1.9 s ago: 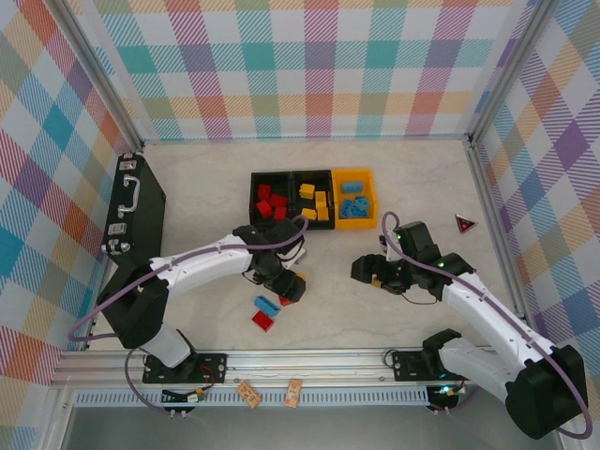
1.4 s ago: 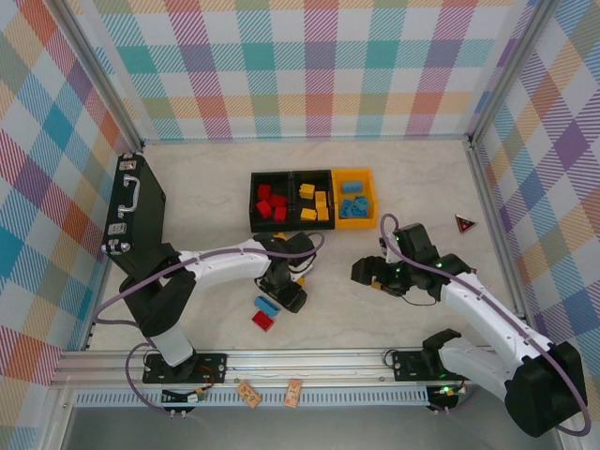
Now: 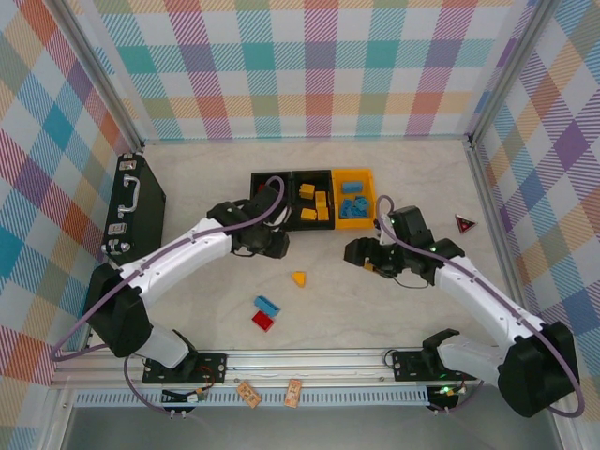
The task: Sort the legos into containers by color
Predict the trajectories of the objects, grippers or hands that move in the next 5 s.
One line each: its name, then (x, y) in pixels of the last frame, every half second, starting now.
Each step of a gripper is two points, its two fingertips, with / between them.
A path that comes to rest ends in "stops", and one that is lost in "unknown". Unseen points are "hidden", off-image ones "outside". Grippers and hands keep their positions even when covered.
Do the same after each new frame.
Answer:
yellow wedge lego: (299, 278) (299, 278) (299, 278) (299, 278) (299, 278) (299, 278) (299, 278) (300, 278) (303, 278) (307, 242) hidden
robot's left gripper: (272, 245)/(280, 247) (267, 209)/(275, 209) (271, 197)/(279, 197) (268, 196)/(283, 195) (254, 211)/(272, 209) (237, 247)/(256, 243) (229, 272)/(249, 266) (228, 280)/(247, 273) (231, 279)/(250, 272) (237, 276)/(255, 268) (241, 277)/(259, 270)
robot's right gripper: (345, 257)/(363, 265) (333, 238)/(351, 246) (334, 237)/(352, 245) (335, 237)/(353, 245) (330, 249)/(349, 254) (310, 260)/(331, 262) (291, 266)/(313, 265) (286, 277)/(305, 276) (295, 277)/(305, 275) (307, 210)/(317, 210) (305, 195)/(315, 195)

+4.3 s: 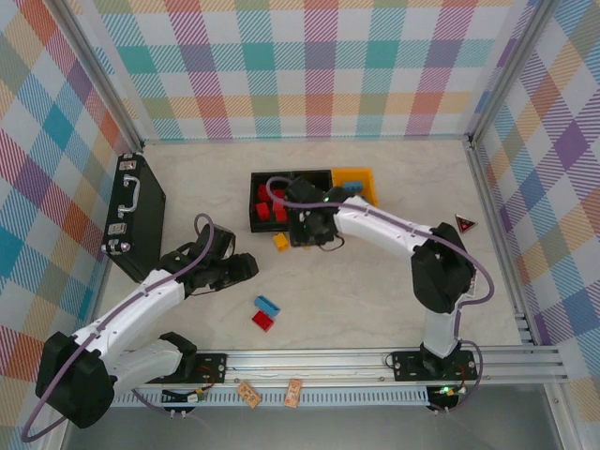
yellow wedge lego: (307, 242) hidden (307, 202) hidden (305, 201) stops
robot's left gripper: (235, 276)/(253, 269) (240, 276)/(258, 269) (241, 277)/(260, 270) (240, 276)/(258, 269) (229, 278)/(248, 269) (228, 281)/(247, 270) (228, 284)/(248, 274) (231, 284)/(251, 274) (244, 273)/(264, 264) stops
robot's right gripper: (299, 241)/(309, 240) (307, 192)/(317, 193) (301, 196)/(314, 197) (307, 203)/(323, 204) (285, 238)/(306, 234) (276, 250)/(297, 245) (276, 246)/(288, 243) (284, 242)/(294, 239) (314, 213)/(324, 213) (312, 189)/(323, 189) (314, 182)/(325, 182)

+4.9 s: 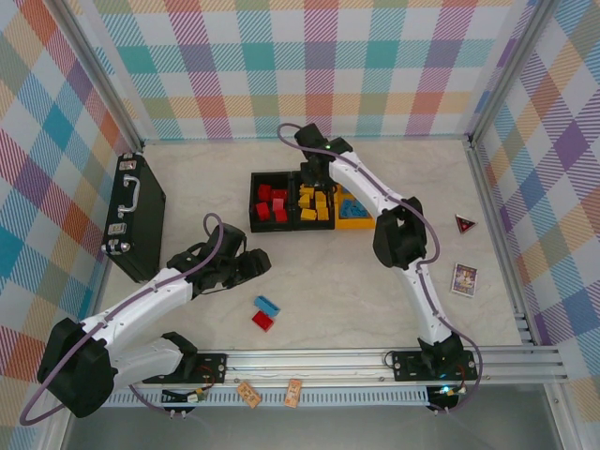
long blue lego brick: (267, 306) (267, 306) (267, 306) (267, 306) (267, 306) (270, 305) (275, 303) (280, 304) (282, 303) (284, 302) (286, 292)
robot's left gripper: (246, 273)/(266, 264) (246, 273)/(265, 264) (242, 280)/(263, 272) (238, 288)/(259, 279) (244, 304)/(264, 293) (256, 307)/(272, 299) (268, 294)/(279, 289) (275, 294)/(287, 290) (280, 292)/(286, 291) (281, 291)/(289, 290) (281, 285)/(287, 285)
robot's right gripper: (313, 181)/(324, 181) (313, 183)/(328, 182) (316, 187)/(334, 186) (313, 237)/(332, 234) (317, 260)/(336, 258) (319, 264)/(338, 263) (323, 267)/(342, 266) (325, 268)/(344, 267) (330, 267)/(349, 267) (334, 267)/(353, 267) (337, 263)/(357, 264)

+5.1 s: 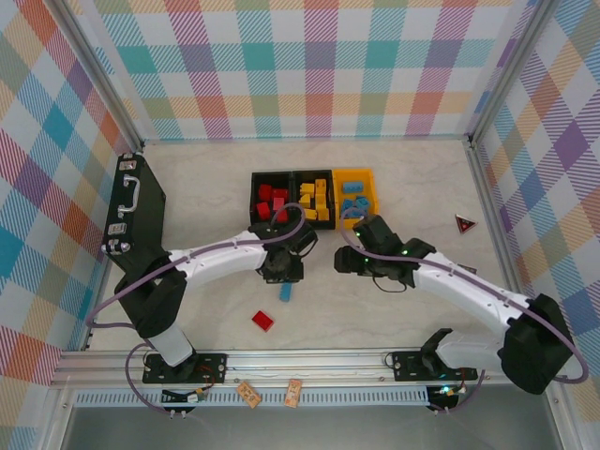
long blue lego brick: (286, 290) (317, 247) (338, 217) (346, 205) (350, 198) (349, 194) stops
robot's left gripper: (285, 278)/(291, 278) (316, 236)/(322, 236) (340, 198)/(346, 198) (348, 183)/(353, 182) (342, 185)/(355, 184) (310, 210)/(327, 209) (262, 269)/(284, 271) (249, 306)/(275, 313) (251, 315)/(273, 323) (256, 315)/(271, 320) (260, 270)/(275, 272)
robot's right gripper: (340, 261)/(361, 262) (365, 257)/(386, 262) (374, 264)/(396, 270) (376, 268)/(398, 275) (375, 268)/(397, 276) (361, 265)/(382, 269) (341, 274)/(358, 275) (334, 286)/(351, 285) (334, 288)/(350, 286) (334, 286)/(351, 284) (335, 281)/(353, 280)

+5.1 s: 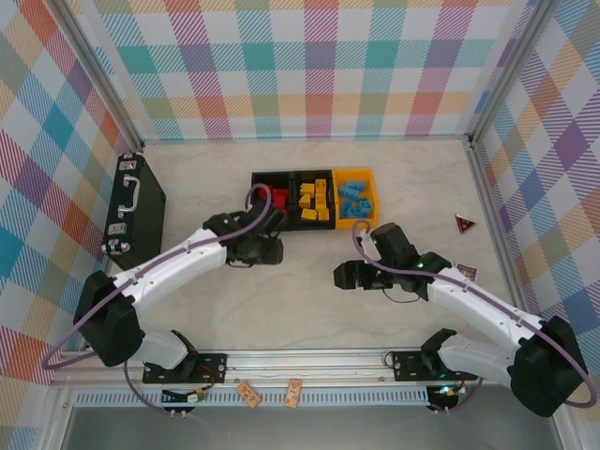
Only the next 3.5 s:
robot's left gripper: (259, 254)/(274, 254) (262, 211)/(276, 209) (269, 199)/(282, 197) (264, 200)/(285, 195) (239, 204)/(272, 196) (199, 225)/(234, 222) (183, 232)/(216, 227) (183, 226)/(215, 221)
robot's right gripper: (334, 279)/(352, 279) (323, 246)/(342, 247) (321, 235)/(341, 237) (326, 232)/(347, 234) (352, 213)/(383, 219) (404, 219)/(439, 225) (406, 224)/(439, 228) (399, 218)/(431, 219)

